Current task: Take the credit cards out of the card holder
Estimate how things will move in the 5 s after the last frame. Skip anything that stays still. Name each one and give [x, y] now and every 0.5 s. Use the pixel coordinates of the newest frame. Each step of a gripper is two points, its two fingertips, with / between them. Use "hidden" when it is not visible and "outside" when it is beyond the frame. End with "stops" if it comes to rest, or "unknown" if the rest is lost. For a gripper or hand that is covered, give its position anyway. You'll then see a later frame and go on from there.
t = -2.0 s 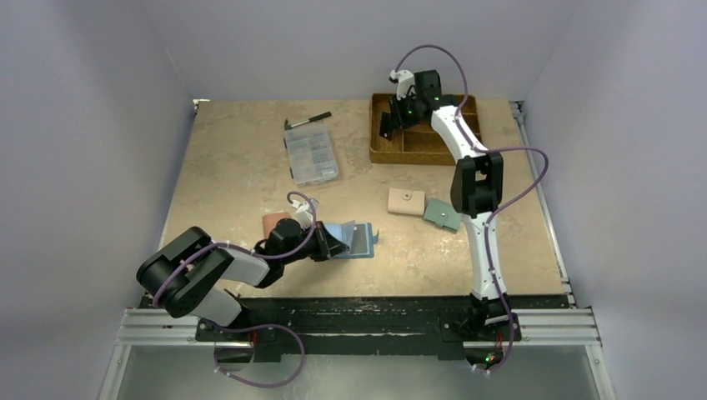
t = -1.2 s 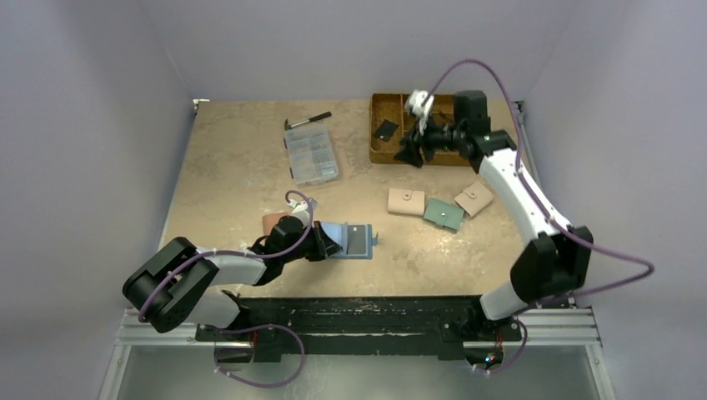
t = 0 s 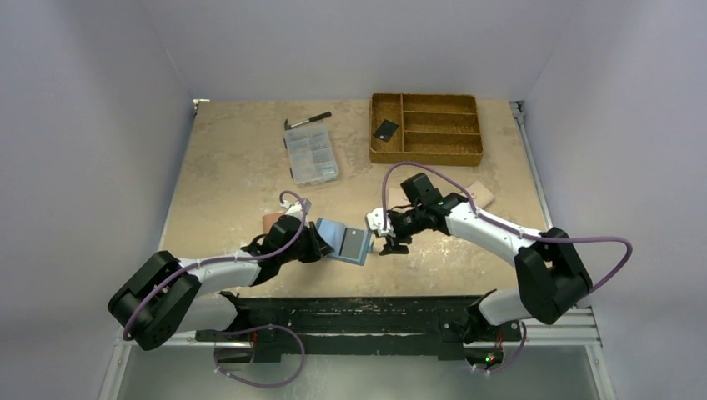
second black credit card: [352, 243] [351, 245] [349, 246] [349, 246] [358, 244] [368, 242] [368, 242] [368, 242] [368, 242] stops
left gripper: [331, 248]/[328, 252] [328, 246]/[325, 251] [325, 243]/[321, 249] [338, 233]/[326, 243] [354, 229]/[337, 241] [358, 231]/[341, 242] [356, 233]/[339, 244] [357, 238]/[342, 248] [360, 240]/[346, 249] [362, 239]/[349, 248] [354, 243]/[347, 248]
right gripper: [374, 236]/[380, 253] [367, 241]/[373, 255] [360, 245]/[367, 256] [360, 245]/[367, 256] [371, 240]/[377, 249] [380, 231]/[386, 242] [375, 225]/[379, 243] [369, 231]/[374, 237] stops

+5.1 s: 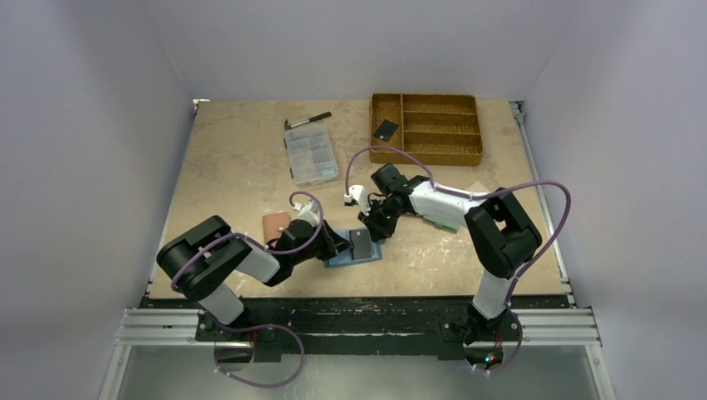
second black credit card: [361, 244] [358, 248] [360, 252] [362, 254] [362, 253] [361, 251] [360, 251] [355, 249] [342, 244] [342, 241] [350, 244]
left gripper: [351, 244]/[347, 249] [349, 247]/[345, 251] [351, 250]/[348, 255] [353, 252]/[350, 256] [354, 252]/[351, 257] [354, 253]/[351, 257] [352, 253]/[349, 257] [346, 252]/[343, 255] [334, 248]/[332, 252] [336, 245]/[334, 248] [344, 247]/[341, 251]
right gripper: [369, 232]/[376, 241] [367, 236]/[372, 243] [373, 240]/[377, 246] [374, 248]/[378, 254] [373, 250]/[377, 256] [372, 250]/[377, 255] [373, 251]/[377, 256] [373, 252]/[377, 257] [372, 254]/[376, 258] [374, 251]/[379, 257] [370, 228]/[374, 241]

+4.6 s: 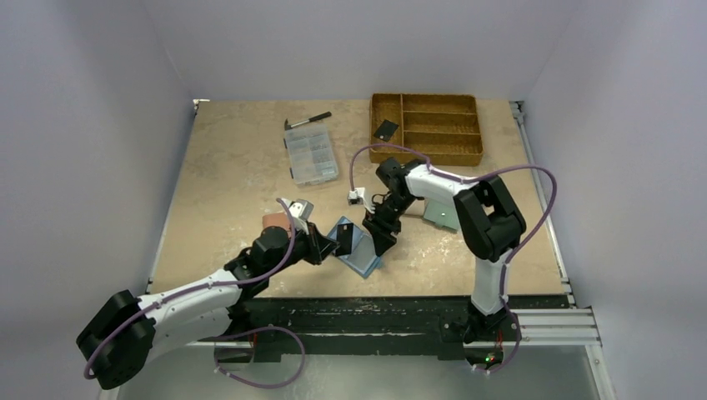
second black credit card: [344, 240] [352, 245] [356, 241] [373, 188] [391, 132] [392, 133] [390, 136] [386, 136] stops
left gripper: [338, 244]/[336, 248] [346, 249]/[343, 252] [352, 243]/[349, 248] [352, 219]/[343, 228] [347, 198]/[333, 210] [341, 201]/[330, 214] [342, 203]/[331, 215] [348, 210]/[332, 220] [355, 228]/[341, 238] [368, 252]/[358, 264] [377, 250]/[365, 266]
right gripper: [374, 250]/[380, 256] [368, 220]/[372, 236] [364, 231]/[368, 238] [380, 186]/[384, 189] [398, 130]/[402, 134] [394, 128]/[400, 132] [388, 132]/[396, 139] [395, 151]/[410, 164] [404, 181]/[411, 204] [410, 205]/[403, 237] [411, 204]/[403, 236]

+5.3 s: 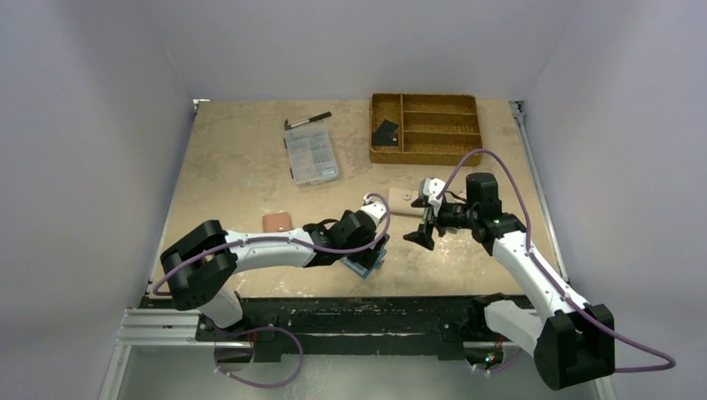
blue card holder: [353, 248] [353, 248] [353, 248] [352, 250] [355, 254] [365, 259] stops
third black credit card: [362, 254] [362, 254] [362, 254] [362, 254] [366, 256] [376, 261] stops
left gripper: [383, 251]/[371, 266] [383, 252]/[371, 267] [382, 253]/[371, 267] [374, 249]/[363, 262] [368, 247]/[355, 257] [375, 250]/[357, 260] [377, 250]/[358, 259] [379, 251]/[360, 259] [374, 252]/[358, 259] [363, 250]/[351, 257] [355, 248]/[348, 253]
right gripper: [411, 204]/[403, 236] [411, 205]/[403, 237] [411, 206]/[403, 238] [405, 214]/[399, 237] [395, 227]/[392, 237] [387, 235]/[387, 241] [381, 241]/[381, 247] [374, 242]/[376, 248] [371, 243]/[374, 249] stops

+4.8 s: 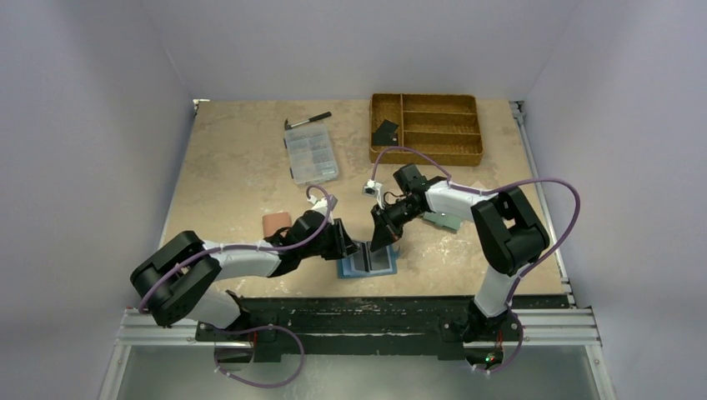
blue card holder: [367, 260] [365, 253] [365, 243] [368, 238] [369, 233] [365, 240] [354, 254] [353, 261] stops
third black credit card: [377, 259] [374, 253] [372, 245] [370, 240] [370, 236] [373, 236] [375, 237] [379, 221] [383, 151] [388, 122] [387, 127]
left gripper: [358, 248]/[349, 254] [357, 244]/[350, 250] [360, 239]/[355, 245] [362, 235]/[358, 241] [363, 232]/[359, 237] [358, 236]/[354, 242] [349, 244]/[344, 251] [341, 254]/[335, 260] stops
right gripper: [371, 246]/[373, 251] [375, 244]/[377, 249] [382, 238]/[383, 244] [378, 240]/[380, 246] [377, 237]/[379, 243] [379, 236]/[381, 241] [382, 236]/[385, 240] [388, 220]/[390, 224] [390, 149]/[394, 155] [393, 121]/[398, 127] [392, 121]/[398, 127]

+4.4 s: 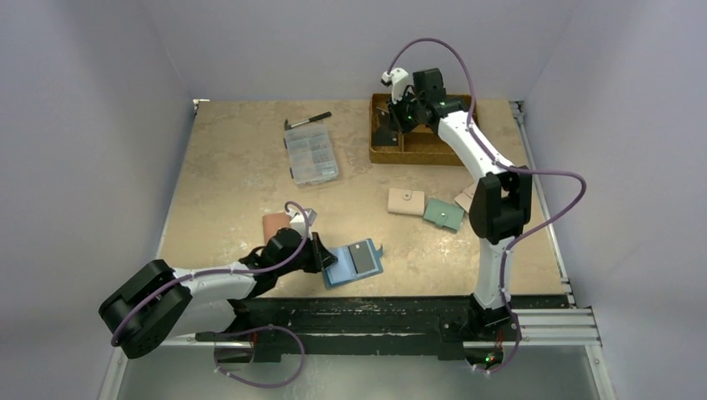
blue card holder: [352, 263] [352, 263] [352, 263] [354, 264] [360, 266] [369, 263] [371, 261] [366, 261] stops
fourth black credit card: [362, 257] [362, 258] [362, 259] [365, 261] [372, 264] [382, 262] [383, 258] [377, 255] stops
left gripper: [337, 259]/[333, 263] [337, 258]/[333, 263] [338, 258]/[333, 263] [341, 258]/[336, 263] [348, 258]/[343, 262] [360, 253]/[354, 258] [363, 251]/[358, 256] [359, 250]/[353, 255] [355, 250]/[349, 255] [349, 252]/[344, 257] [346, 242]/[333, 257]
right gripper: [393, 122]/[398, 127] [392, 121]/[398, 127] [391, 120]/[398, 127] [394, 138]/[406, 148] [406, 184]/[424, 201] [412, 201]/[406, 220] [404, 215]/[401, 234] [398, 228]/[397, 247] [393, 235]/[395, 252] [379, 243]/[384, 254] [373, 244]/[379, 251]

